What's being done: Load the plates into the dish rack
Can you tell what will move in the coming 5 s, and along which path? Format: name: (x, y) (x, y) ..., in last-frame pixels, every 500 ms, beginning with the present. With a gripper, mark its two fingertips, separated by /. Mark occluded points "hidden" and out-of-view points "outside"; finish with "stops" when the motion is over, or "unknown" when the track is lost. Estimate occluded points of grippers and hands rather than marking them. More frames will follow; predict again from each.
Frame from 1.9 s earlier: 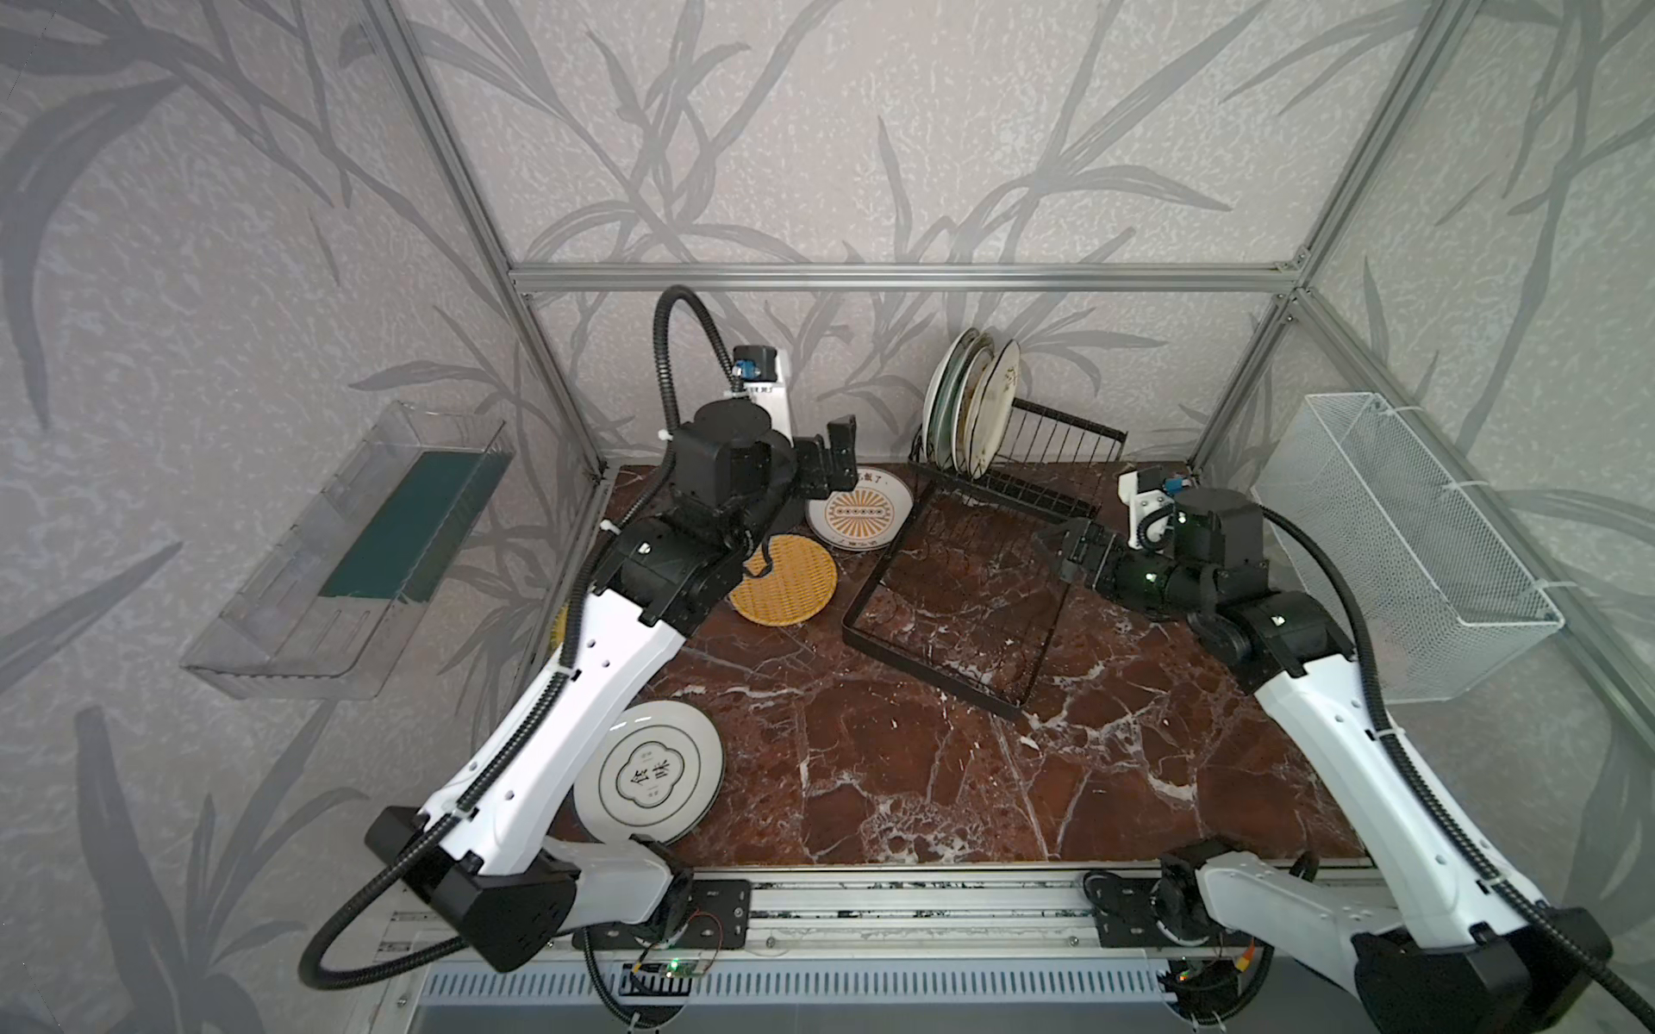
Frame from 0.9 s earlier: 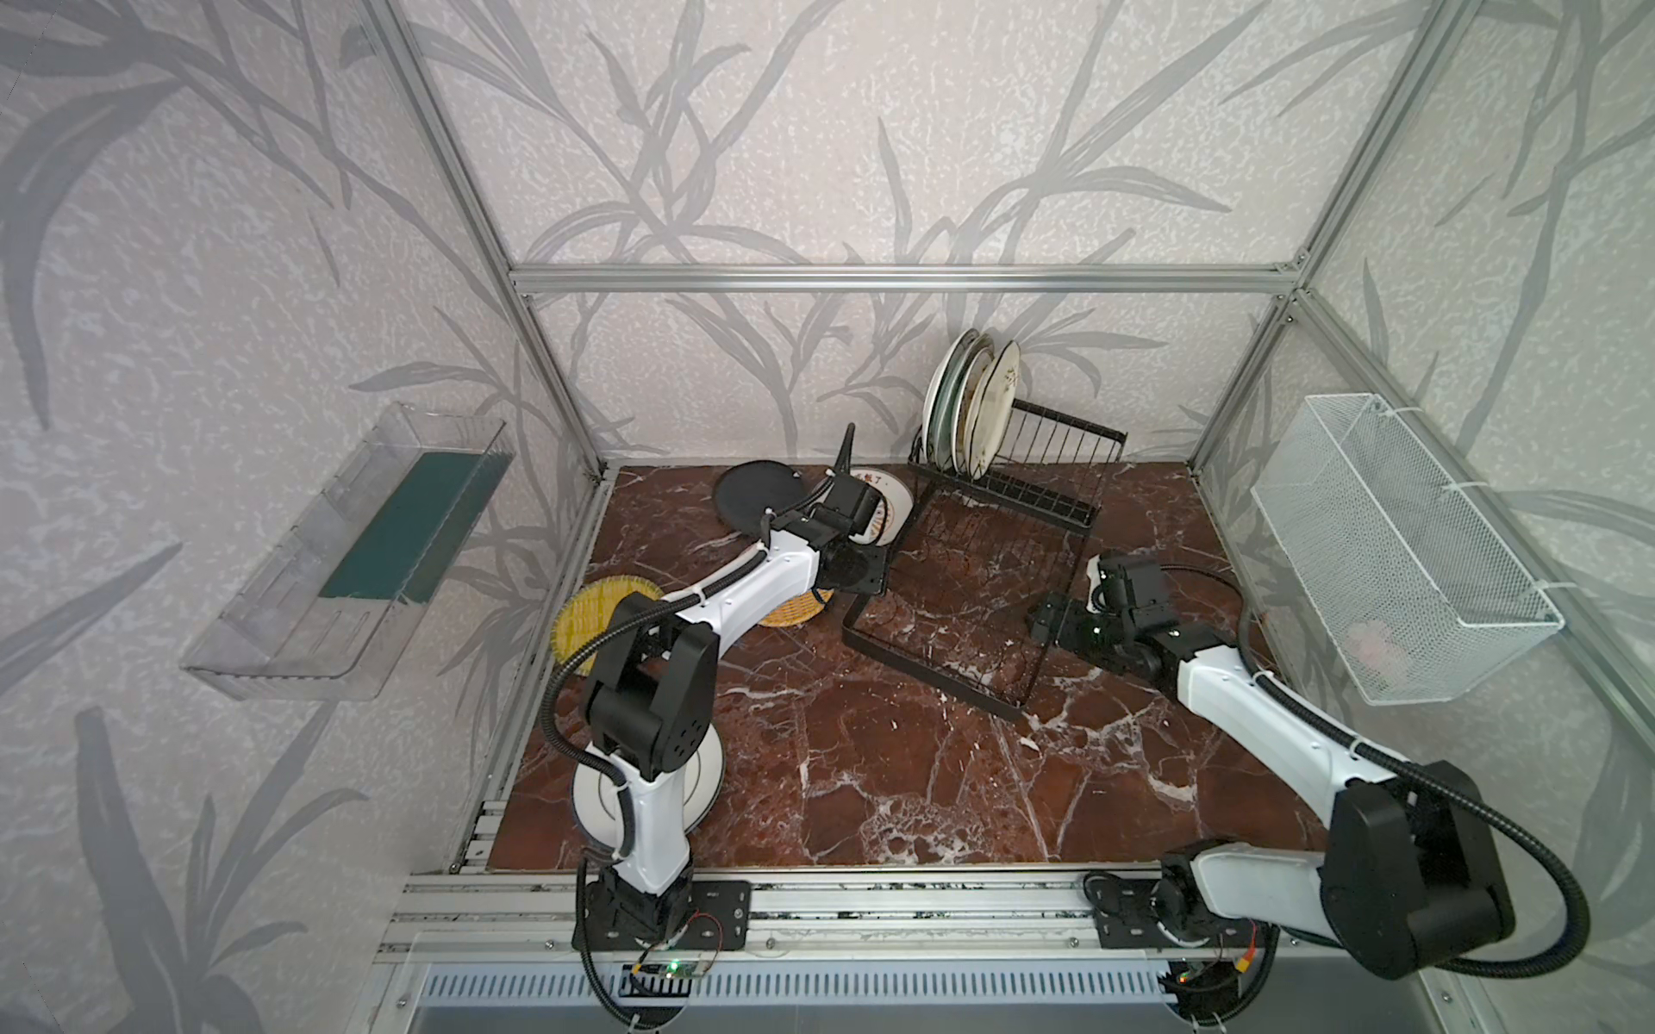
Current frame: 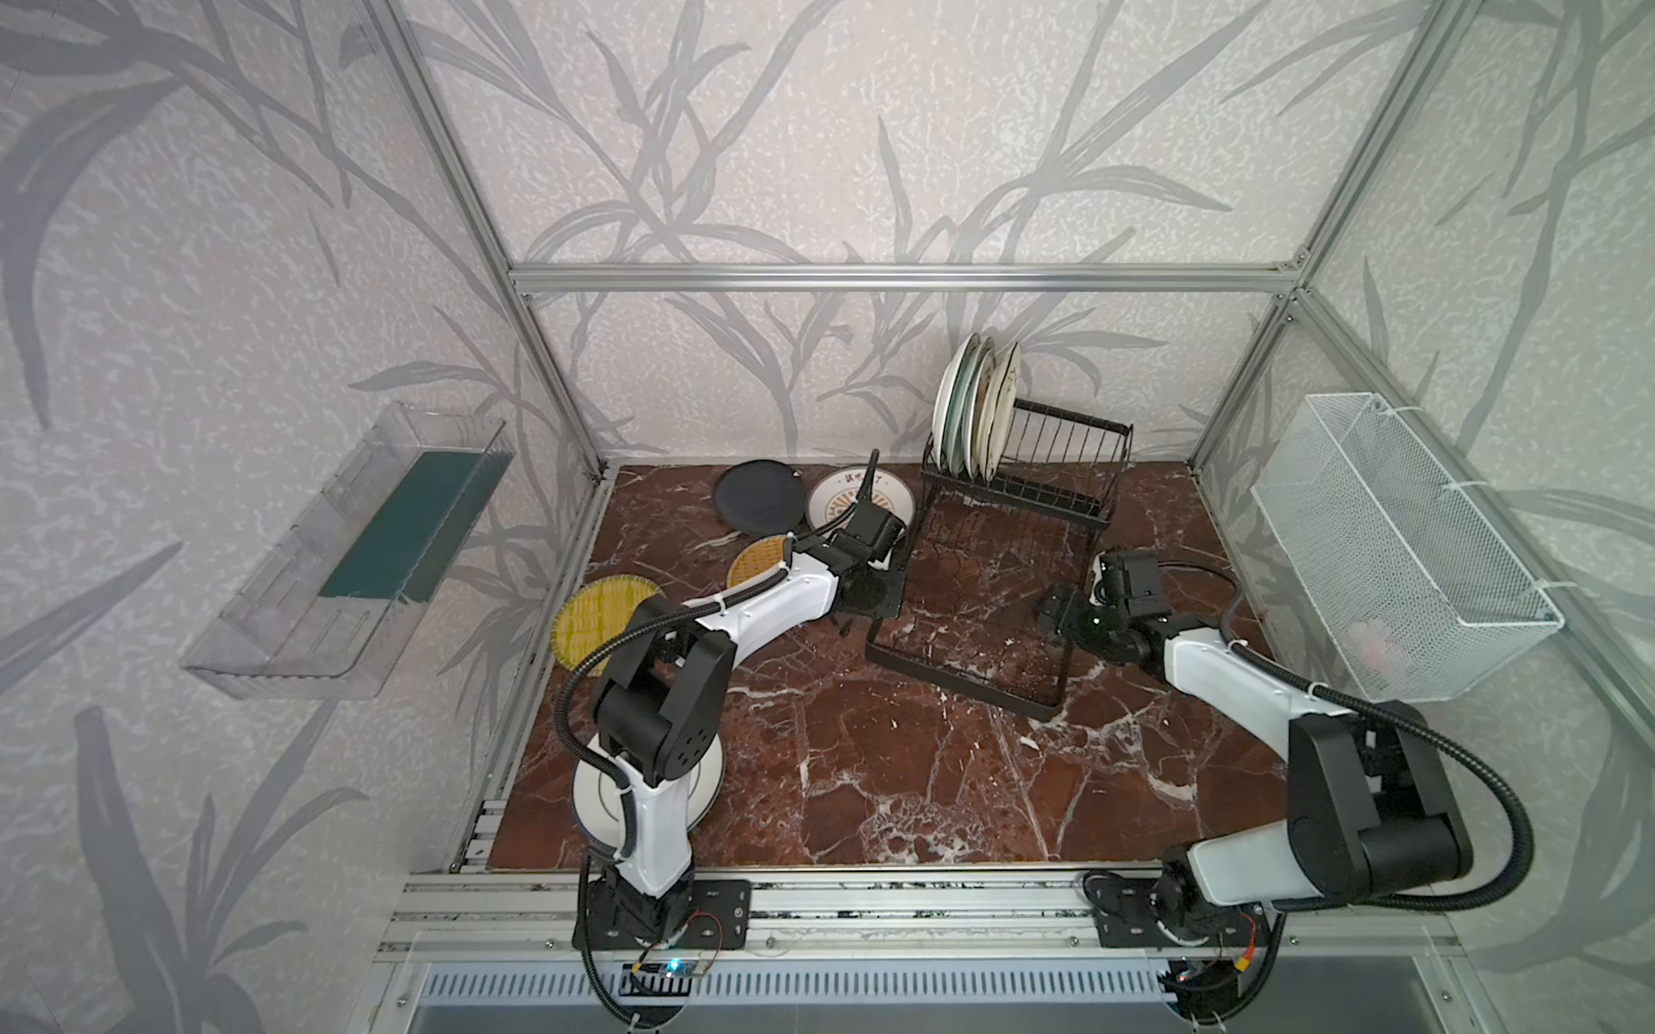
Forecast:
robot's left gripper: (888, 600)/(889, 600) (899, 631)/(899, 631) (897, 647)/(897, 647) (875, 622)/(907, 623) (768, 577)/(812, 553) (746, 608)/(761, 575) (757, 606)/(765, 579) (745, 622)/(755, 595) (754, 621)/(761, 600) (760, 596)/(761, 593) (754, 611)/(754, 610)
robot's right gripper: (1035, 607)/(1084, 631) (1039, 606)/(1087, 631) (1039, 606)/(1088, 632) (1046, 594)/(1096, 620) (1029, 588)/(1078, 601) (943, 643)/(987, 617) (917, 658)/(956, 620) (912, 659)/(952, 622) (916, 659)/(957, 622) (920, 660)/(963, 622) (919, 654)/(961, 608)

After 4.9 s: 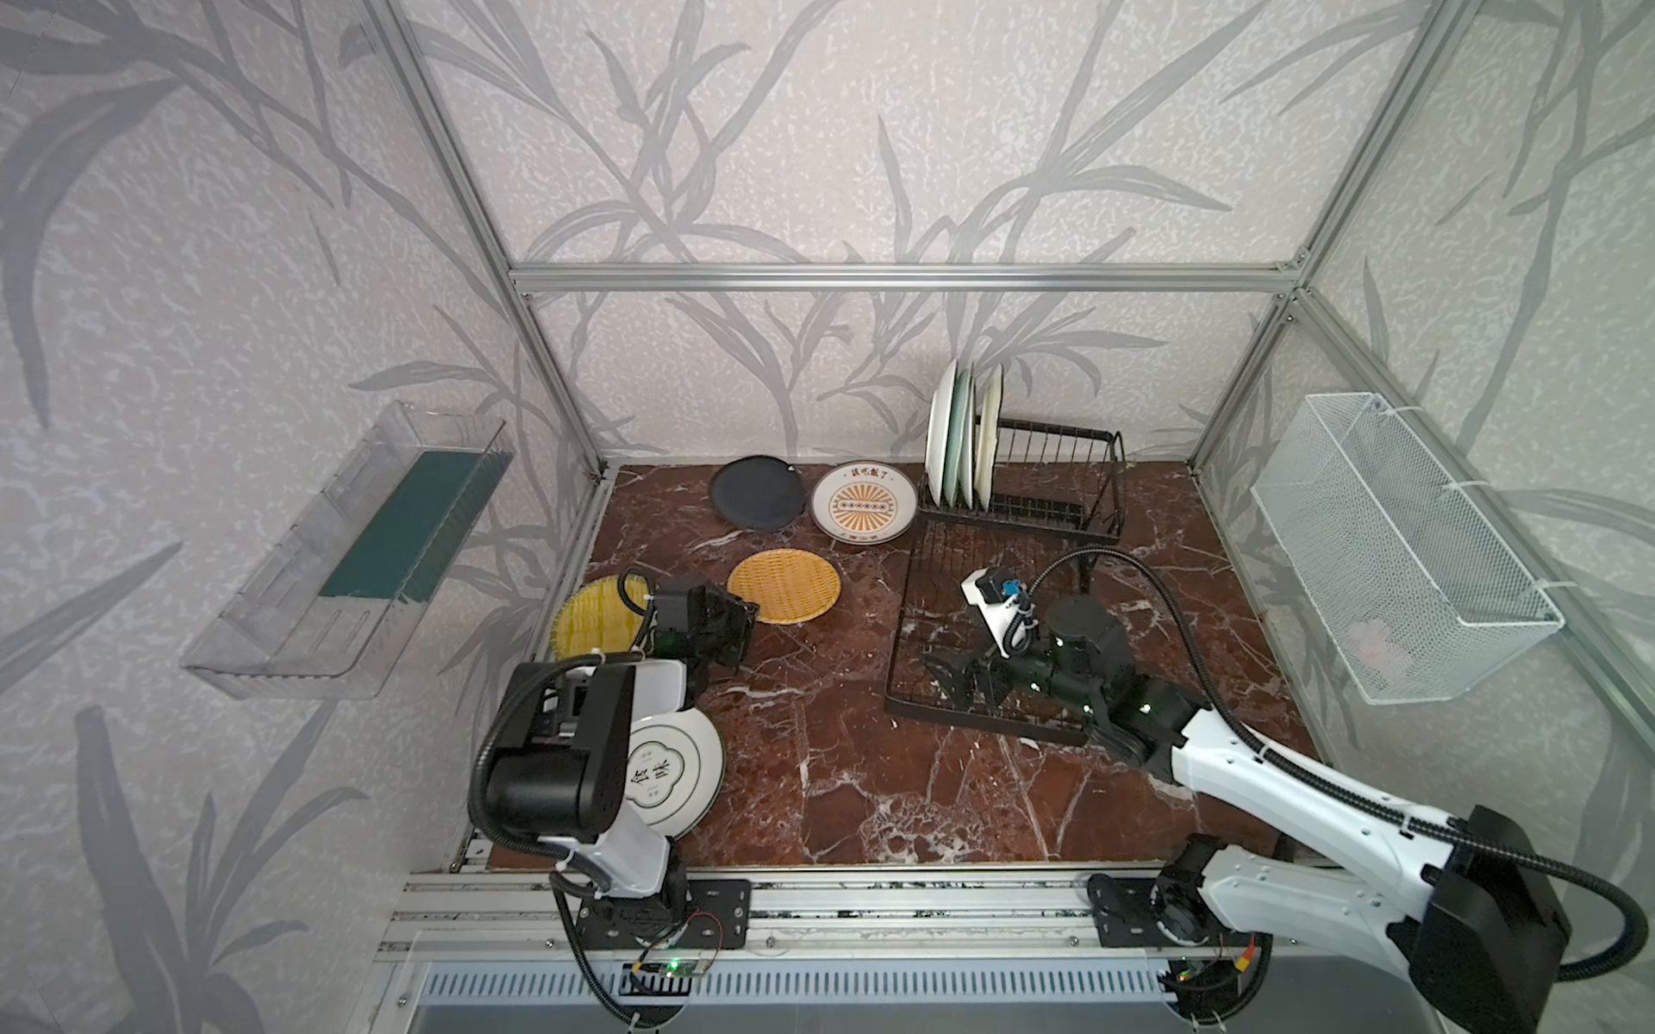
orange woven plate: (783, 584) (787, 569) (791, 568) (793, 579) (792, 596) (810, 571) (833, 535) (980, 364) (1081, 364) (1049, 385) (1026, 406)
robot's left gripper: (756, 608)/(756, 607) (747, 569)/(748, 567) (763, 570)/(764, 569) (765, 586)/(767, 584) (762, 585)/(764, 583) (733, 583)/(781, 532) (704, 510)/(757, 490) (750, 478)/(795, 480) (764, 492)/(811, 496) (769, 511)/(815, 517) (767, 511)/(813, 516)
robot's right gripper: (921, 658)/(963, 615) (878, 660)/(912, 595) (833, 653)/(854, 590) (807, 638)/(822, 592) (797, 618)/(799, 612) (807, 614)/(808, 610) (856, 581)/(858, 578) (980, 391)/(983, 389) (1071, 368)/(1074, 369) (1022, 402)/(1025, 402) (1012, 407)/(1015, 408)

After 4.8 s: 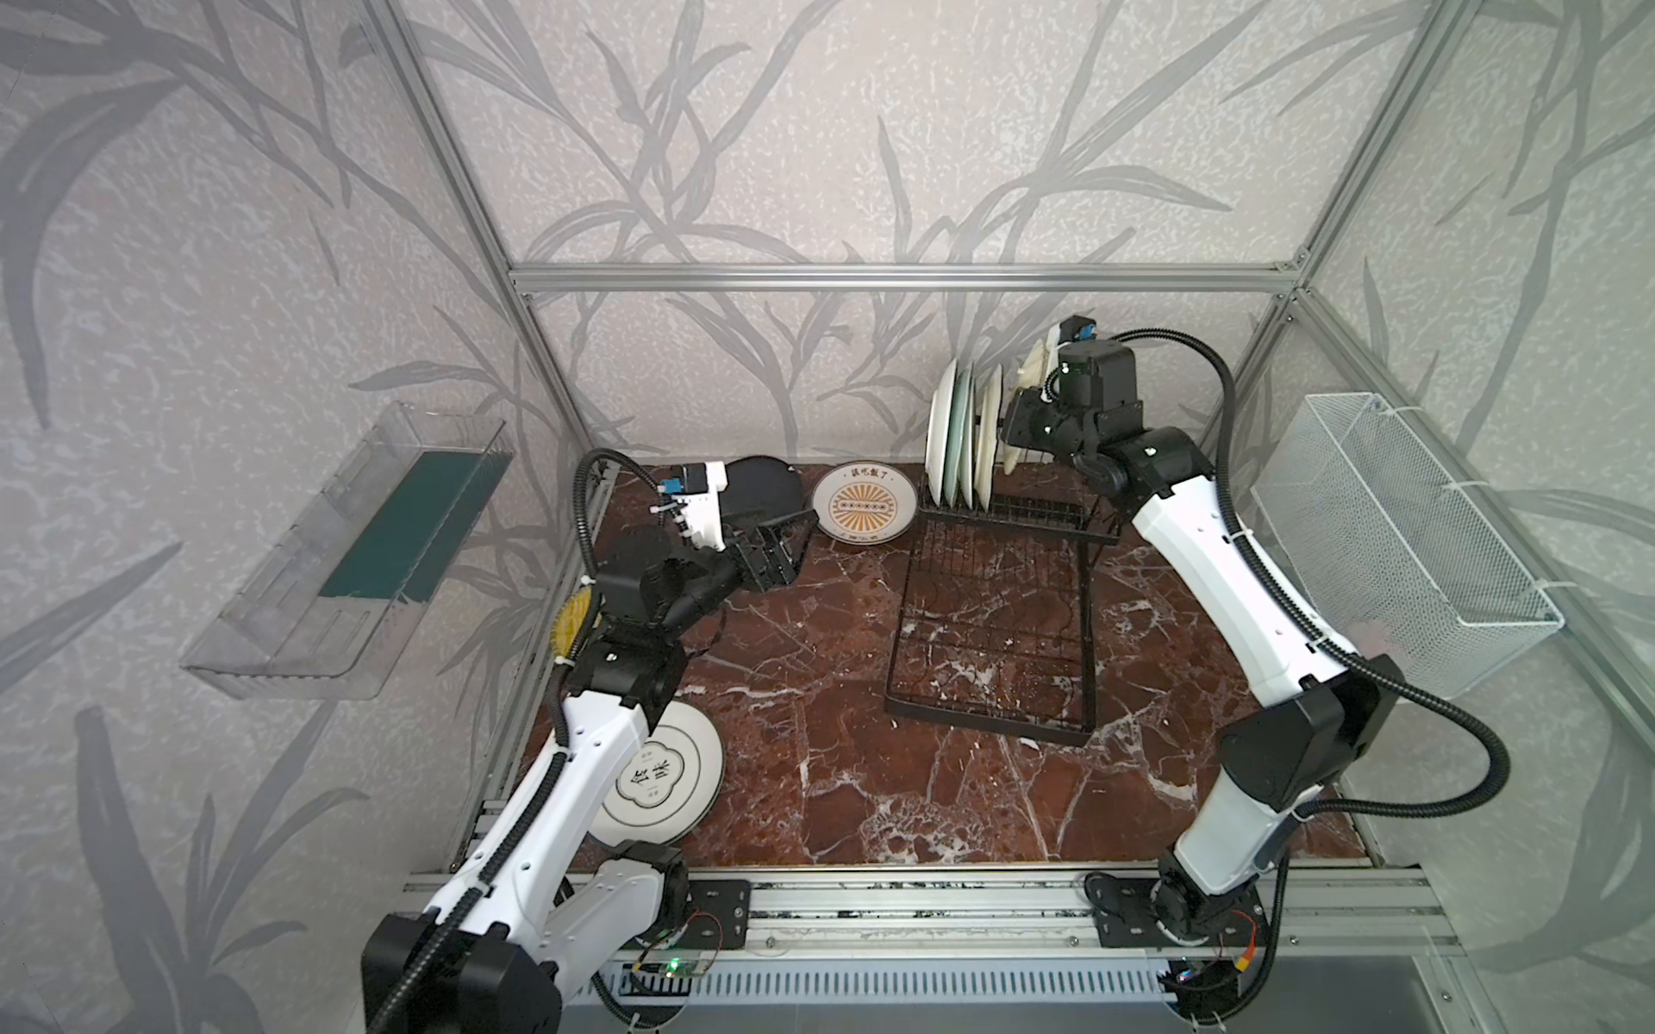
orange woven plate: (1029, 398) (1022, 417) (1015, 436) (1009, 443) stops
robot's left gripper: (767, 511)/(814, 516) (767, 510)/(813, 515) (765, 508)/(812, 514) (765, 509)/(812, 515) (765, 509)/(812, 515) (765, 510)/(812, 515) (723, 558)/(763, 529) (644, 646)/(652, 603) (575, 688)/(573, 646) (583, 684)/(579, 646) (587, 657)/(586, 635)
robot's right gripper: (1015, 401)/(1018, 402) (1006, 425)/(1009, 425) (1005, 440)/(1007, 440) (1001, 440)/(1021, 442) (1002, 432)/(1028, 436) (1020, 417)/(1057, 422) (1019, 472)/(1087, 471) (974, 530)/(1031, 519) (933, 556)/(984, 538) (893, 600)/(942, 573) (889, 607)/(937, 580)

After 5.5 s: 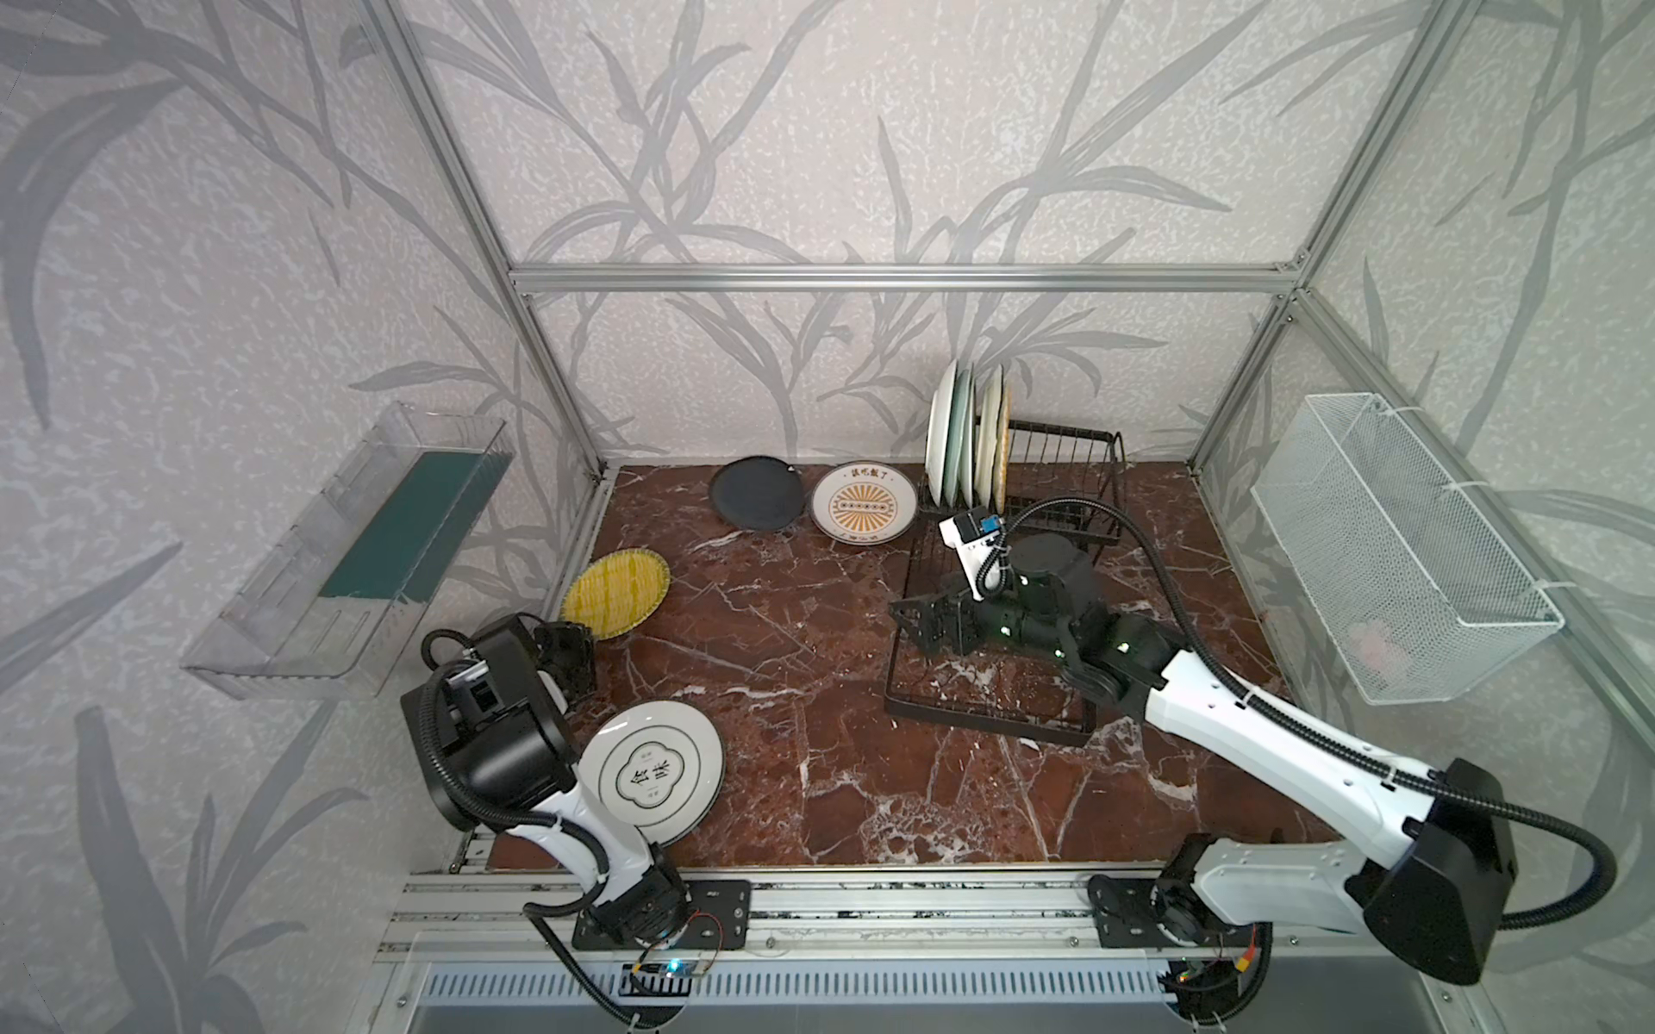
yellow woven plate: (615, 595) (674, 586) (721, 580) (740, 574) (749, 564) (766, 560) (773, 564) (773, 567) (781, 536) (838, 461) (1005, 359)
robot's left gripper: (590, 631)/(590, 630) (638, 610)/(638, 609) (691, 598)/(691, 597) (691, 587)/(691, 587) (704, 566)/(705, 565) (724, 565)/(724, 564) (733, 571)/(734, 571) (732, 573)/(733, 572) (701, 569)/(751, 518) (652, 508)/(713, 489) (713, 503)/(766, 499)
robot's right gripper: (890, 609)/(937, 583) (890, 608)/(939, 579) (884, 611)/(930, 570) (840, 638)/(875, 572) (781, 644)/(805, 573) (762, 631)/(776, 585) (756, 627)/(765, 600) (761, 607)/(762, 603) (770, 599)/(772, 596) (840, 490)/(843, 487) (1076, 336)/(1080, 336)

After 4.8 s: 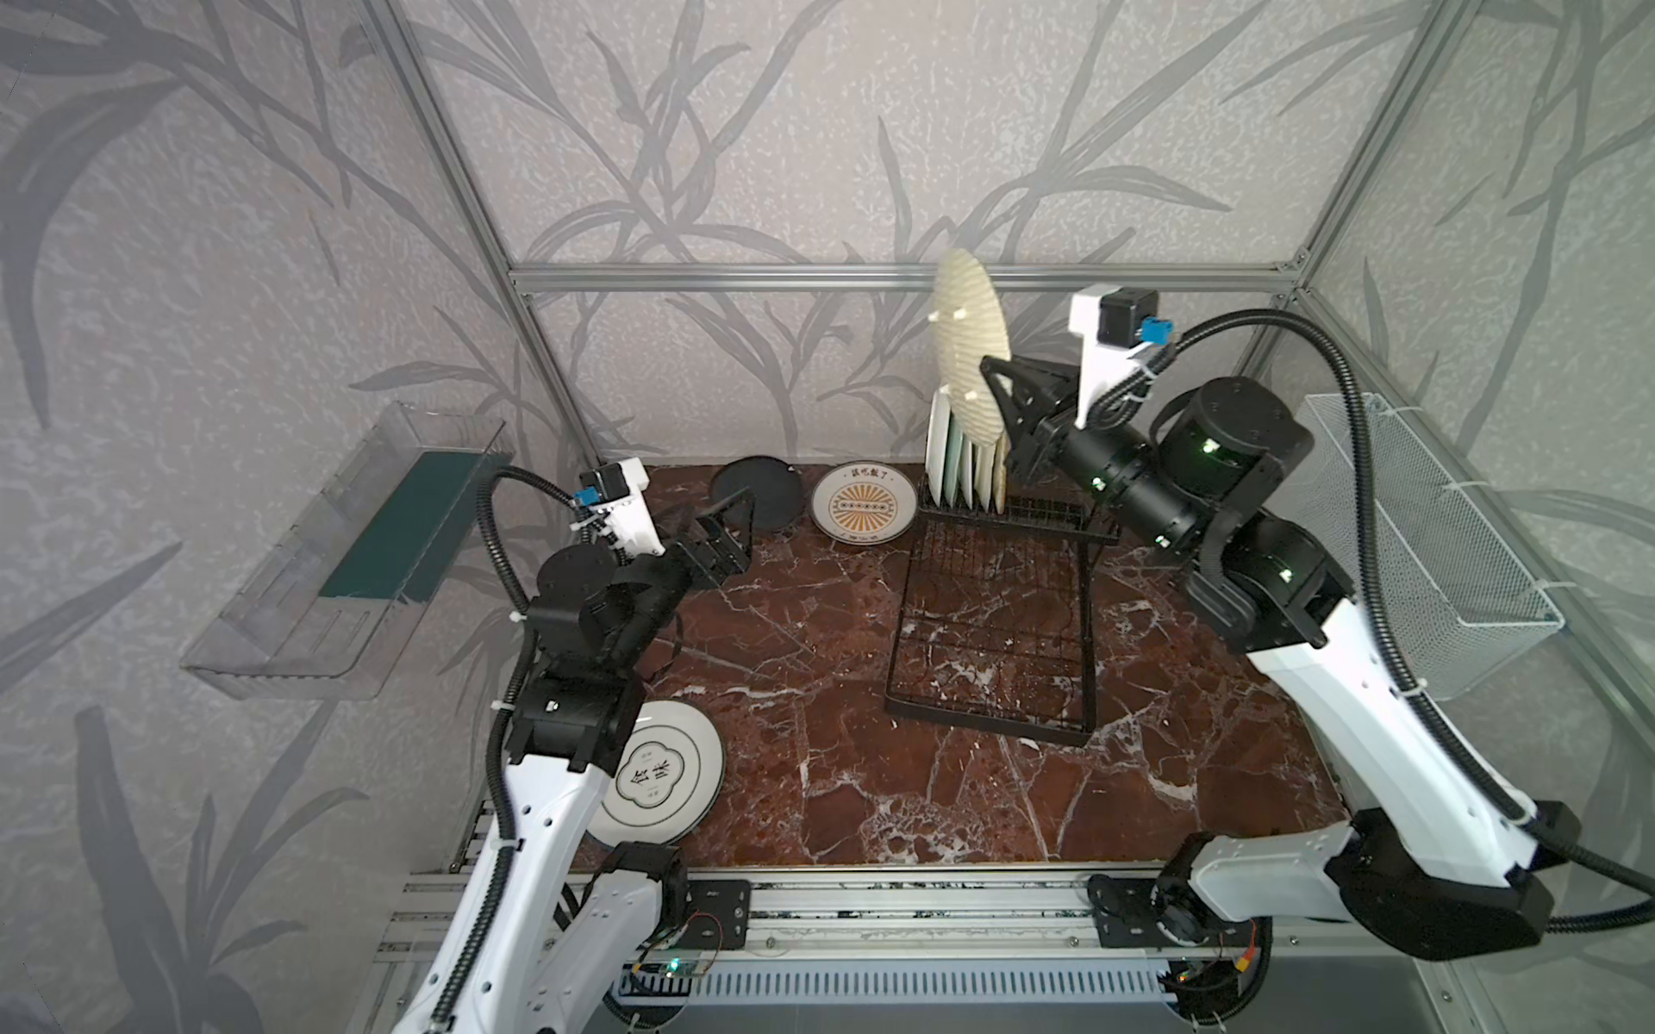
yellow woven plate: (970, 346) (1045, 373) (1037, 414) (1027, 427) (1027, 436) (1022, 444) stops
robot's left gripper: (694, 501)/(750, 494) (723, 508)/(774, 507) (736, 525)/(785, 525) (736, 523)/(785, 525) (736, 522)/(785, 524) (736, 521)/(785, 523) (736, 522)/(785, 523) (728, 551)/(776, 537) (645, 672)/(696, 622) (582, 781)/(610, 708) (568, 829)/(576, 753)
robot's right gripper: (982, 363)/(985, 361) (1092, 349)/(1095, 350) (1027, 402)/(1030, 402) (1029, 402)/(1032, 403) (1028, 411)/(1031, 411) (1022, 420)/(1028, 421) (1012, 418)/(1036, 423) (1023, 412)/(1072, 421) (1010, 482)/(1065, 486) (944, 560)/(996, 554) (927, 583)/(976, 575)

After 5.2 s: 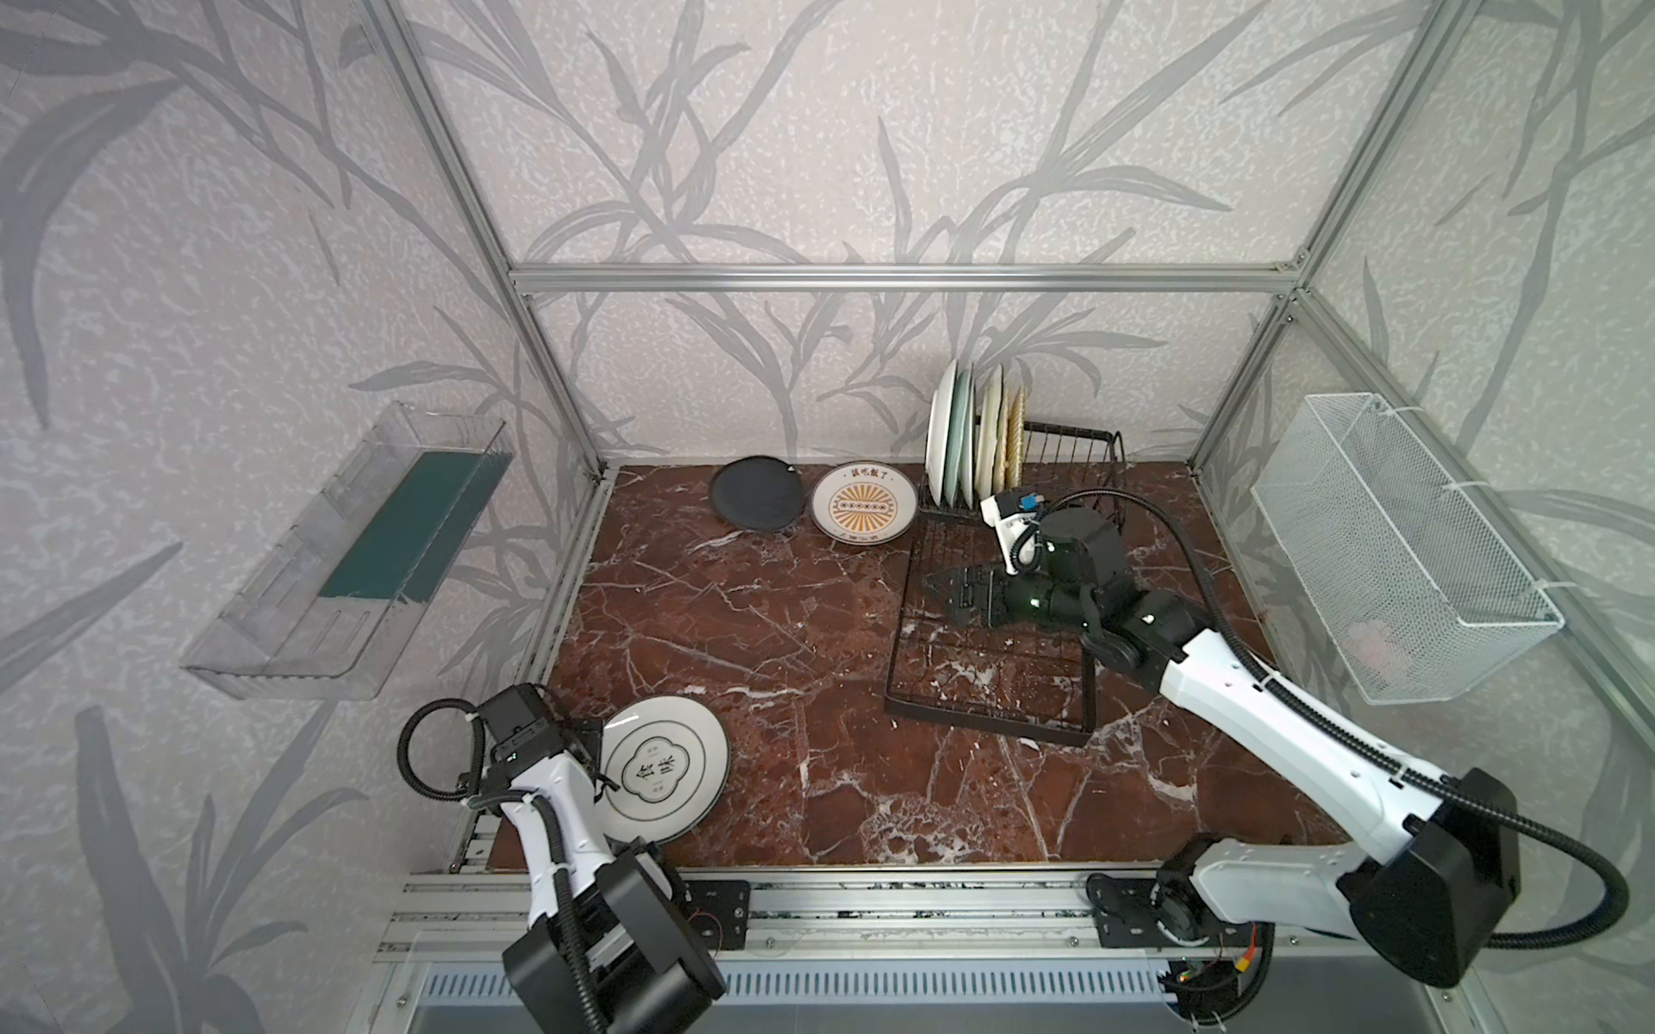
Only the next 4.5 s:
white plate with black characters: (654, 768) (706, 727) (741, 698) (758, 684) (771, 675) (778, 664) (773, 649) (742, 576) (750, 550) (783, 562)
robot's left gripper: (576, 819)/(583, 745) (636, 765)/(649, 698) (680, 708)/(703, 650) (699, 728)/(715, 693) (723, 711)/(730, 690) (731, 696)/(733, 688) (732, 683)/(732, 683) (699, 608)/(699, 607) (699, 568)/(699, 567) (734, 567)/(735, 567)
robot's right gripper: (924, 583)/(972, 576) (919, 583)/(967, 576) (915, 591)/(963, 584) (918, 610)/(964, 601) (919, 610)/(964, 602) (919, 610)/(964, 602) (910, 622)/(955, 607) (898, 637)/(938, 598) (839, 666)/(871, 593) (801, 655)/(820, 587)

